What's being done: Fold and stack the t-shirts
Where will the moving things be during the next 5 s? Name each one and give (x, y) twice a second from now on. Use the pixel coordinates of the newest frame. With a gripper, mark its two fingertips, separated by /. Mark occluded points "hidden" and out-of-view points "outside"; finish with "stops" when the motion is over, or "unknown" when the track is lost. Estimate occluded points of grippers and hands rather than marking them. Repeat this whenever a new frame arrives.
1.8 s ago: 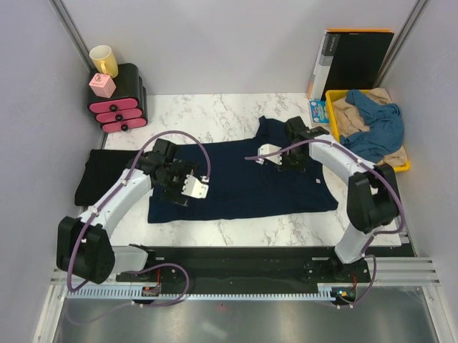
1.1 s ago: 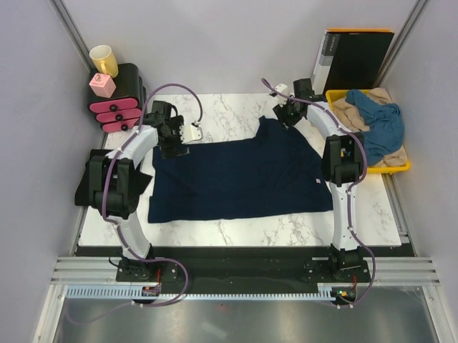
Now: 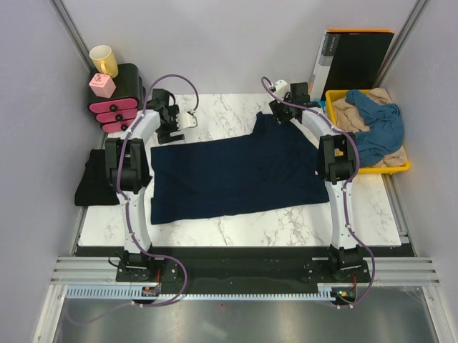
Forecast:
robot's left gripper: (163, 121)/(167, 141) (161, 130)/(164, 149) (161, 132)/(163, 150) (164, 146)/(164, 146) (165, 146)/(165, 146) (168, 148)/(168, 148) (170, 148)/(170, 148) (171, 148)/(171, 148) (170, 136)/(170, 136) (166, 139)/(166, 139) (163, 152)/(163, 152)
robot's right gripper: (275, 119)/(284, 112) (275, 119)/(284, 112) (274, 123)/(283, 116) (276, 123)/(280, 119) (279, 122)/(279, 122) (280, 120)/(289, 113) (279, 122)/(287, 117) (278, 123)/(278, 123) (283, 109)/(283, 109) (287, 112)/(287, 112) (296, 121)/(296, 121)

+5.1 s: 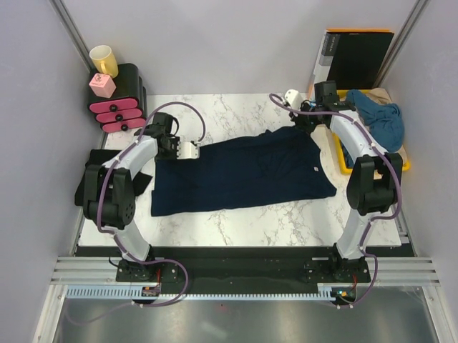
navy blue t-shirt: (245, 173) (245, 176) (245, 180) stops
robot's left gripper: (162, 154)/(162, 154) (159, 159)/(159, 159) (159, 167)/(159, 167) (160, 169)/(160, 169) (159, 177)/(159, 177) (161, 187)/(161, 187) (162, 190)/(159, 196) (162, 167)/(161, 174) (165, 174)/(165, 179) stops
robot's right gripper: (297, 128)/(297, 128) (305, 152)/(305, 152) (310, 155)/(310, 155) (314, 160)/(314, 160) (316, 163)/(316, 163) (312, 166)/(312, 166) (315, 178)/(314, 172) (304, 155)/(305, 147) (290, 151)/(292, 145) (292, 159)/(292, 153) (289, 163)/(290, 159)

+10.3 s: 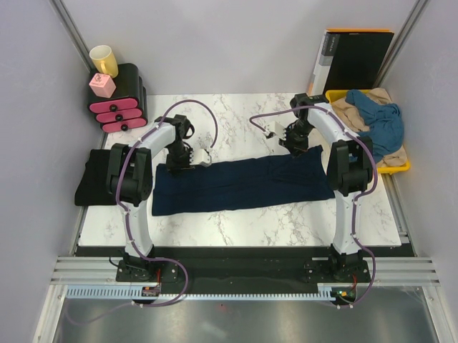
robot's right gripper: (293, 158)/(293, 158) (292, 159)/(292, 159) (289, 161)/(289, 157) (276, 154)/(276, 149) (276, 158)/(275, 153) (272, 160)/(271, 156) (274, 164)/(274, 164) (275, 168)/(275, 168) (273, 185)/(273, 185) (278, 208)/(276, 203) (279, 181)/(279, 176)

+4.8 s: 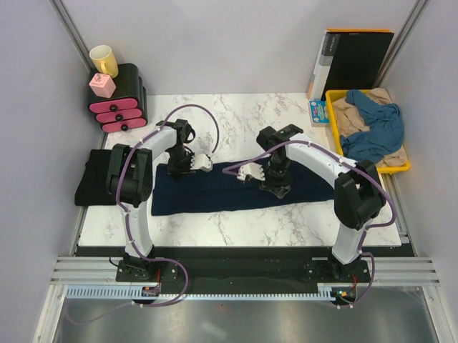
navy blue t-shirt: (245, 183) (245, 183) (245, 183) (245, 183) (246, 184) (247, 184) (247, 184) (247, 181) (242, 168) (230, 165) (228, 166)
robot's left gripper: (178, 177)/(177, 181) (177, 176)/(176, 180) (174, 175)/(174, 179) (174, 173)/(173, 177) (174, 171)/(173, 175) (174, 168)/(174, 171) (174, 168)/(174, 171) (174, 165)/(174, 169) (175, 165)/(174, 169) (176, 160)/(176, 164) (187, 163)/(187, 164)
robot's right gripper: (279, 197)/(278, 192) (291, 174)/(291, 168) (298, 196)/(297, 186) (294, 192)/(294, 182) (293, 195)/(293, 195) (292, 206)/(292, 206) (292, 194)/(292, 194) (299, 163)/(299, 163) (287, 128)/(287, 128) (255, 115)/(255, 115) (278, 82)/(286, 76)

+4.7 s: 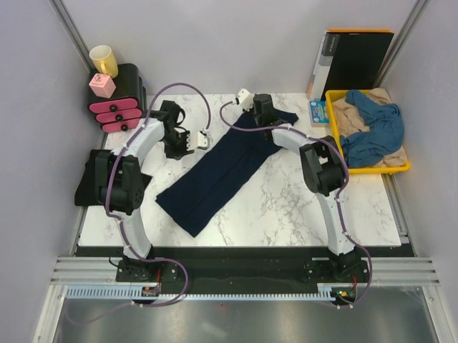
navy blue t-shirt: (226, 169) (229, 164) (231, 164) (244, 173) (250, 176) (251, 176) (251, 176) (248, 172) (247, 166) (248, 161) (248, 161)
robot's left gripper: (180, 155)/(180, 159) (193, 175)/(193, 175) (202, 185)/(202, 185) (225, 204)/(225, 204) (244, 195)/(243, 197) (208, 171)/(208, 171) (193, 159)/(193, 159) (191, 156)/(191, 156) (191, 156)/(191, 156) (189, 156)/(189, 156) (198, 185)/(197, 189)
robot's right gripper: (261, 110)/(266, 104) (296, 81)/(304, 76) (303, 89)/(312, 83) (299, 85)/(308, 79) (291, 97)/(299, 91) (278, 125)/(278, 125) (269, 130)/(269, 130) (266, 130)/(266, 130) (256, 113)/(256, 113) (268, 100)/(277, 91) (288, 173)/(291, 159)

